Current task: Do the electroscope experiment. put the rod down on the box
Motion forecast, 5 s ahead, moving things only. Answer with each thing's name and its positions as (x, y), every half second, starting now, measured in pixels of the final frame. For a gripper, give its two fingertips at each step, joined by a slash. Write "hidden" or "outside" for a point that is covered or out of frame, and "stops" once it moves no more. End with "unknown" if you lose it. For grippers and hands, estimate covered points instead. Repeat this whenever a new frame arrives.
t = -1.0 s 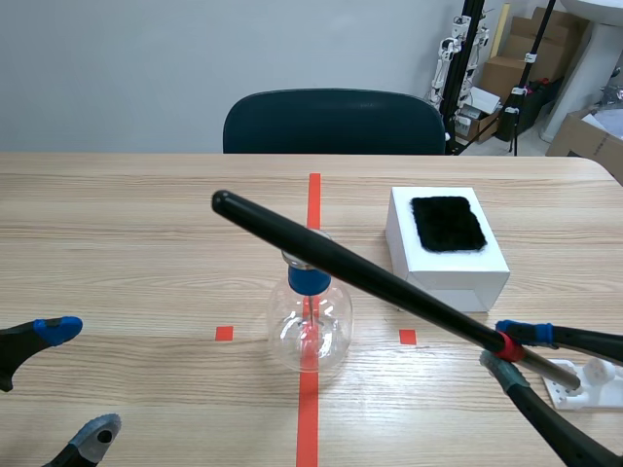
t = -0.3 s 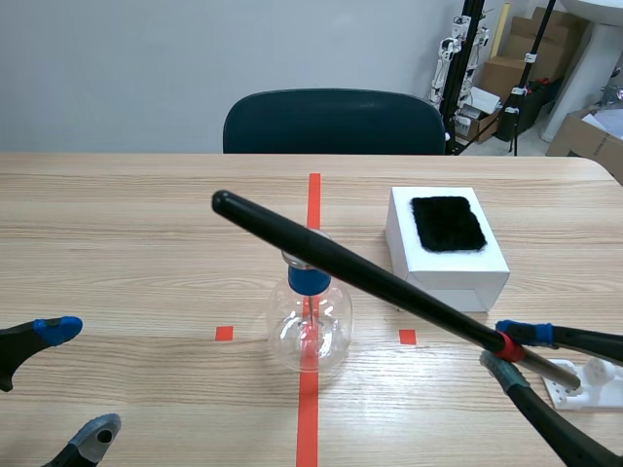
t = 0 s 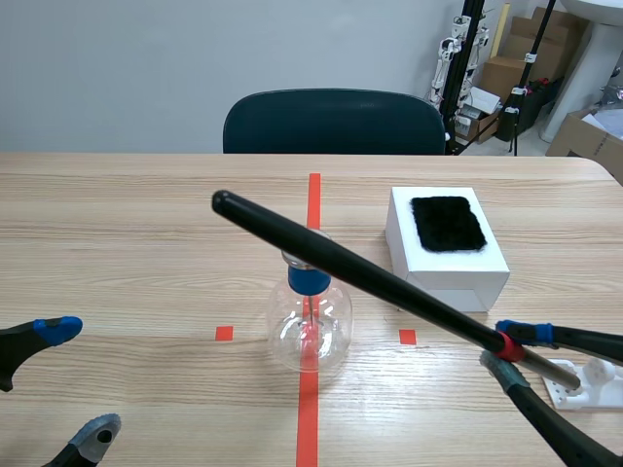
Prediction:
black rod with red band: (394, 289) (396, 290) (446, 244) (510, 225) (574, 205) (591, 166) (600, 202) (598, 232) (588, 265) (578, 301) (580, 318)
robot's right gripper: (491, 359)/(501, 341) (492, 359)/(501, 340) (509, 336)/(521, 320) (593, 296)/(607, 285) (620, 279)/outside outside outside (614, 280)/outside (596, 302)/(608, 302) (580, 315)/(591, 314) (586, 343)/(598, 342)

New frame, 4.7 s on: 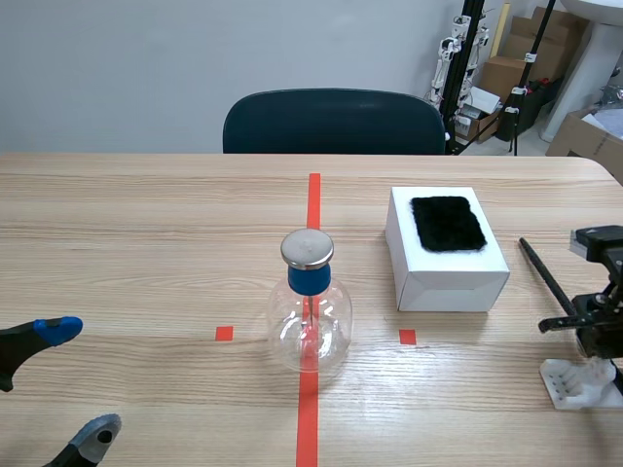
black rod with red band: (573, 315) (584, 319) (595, 324) (606, 328) stops
robot's right gripper: (588, 345)/(600, 344) (584, 340)/(595, 339) (566, 344)/(602, 342) (547, 345)/outside stops

